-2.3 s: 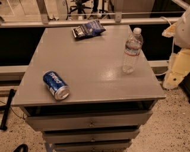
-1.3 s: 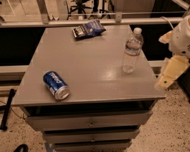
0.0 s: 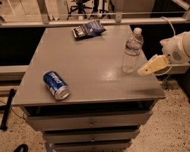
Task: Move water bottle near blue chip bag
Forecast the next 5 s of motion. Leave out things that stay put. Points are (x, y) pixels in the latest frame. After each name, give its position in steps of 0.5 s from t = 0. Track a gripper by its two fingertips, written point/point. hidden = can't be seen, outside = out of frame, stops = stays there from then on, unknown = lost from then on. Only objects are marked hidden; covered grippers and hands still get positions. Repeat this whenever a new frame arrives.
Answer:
clear plastic water bottle: (132, 52) (132, 52) (132, 52) (132, 52) (132, 52) (135, 50) (143, 44) (141, 43) (135, 36) (131, 23) (124, 16)
robot gripper with yellow fingers: (139, 73)/(160, 42) (134, 68)/(156, 43) (129, 64)/(150, 44) (125, 60)/(140, 46) (121, 57)/(130, 47) (125, 54)/(132, 46) (133, 49)/(140, 40) (131, 47)/(138, 39) (125, 41)/(132, 33) (121, 27)/(128, 20) (115, 20)/(122, 14)

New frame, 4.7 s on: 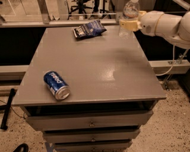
clear plastic water bottle: (129, 19) (122, 15) (115, 15) (111, 17) (109, 19) (107, 21) (106, 23) stops
robot gripper with yellow fingers: (120, 22)/(127, 16) (113, 19)/(120, 13) (107, 18)/(113, 13) (104, 20)/(109, 15) (102, 21)/(107, 16) (100, 23)/(105, 18) (99, 26)/(104, 20) (99, 26)/(105, 20) (99, 28)/(106, 20) (99, 30)/(112, 18) (106, 31)/(121, 18)

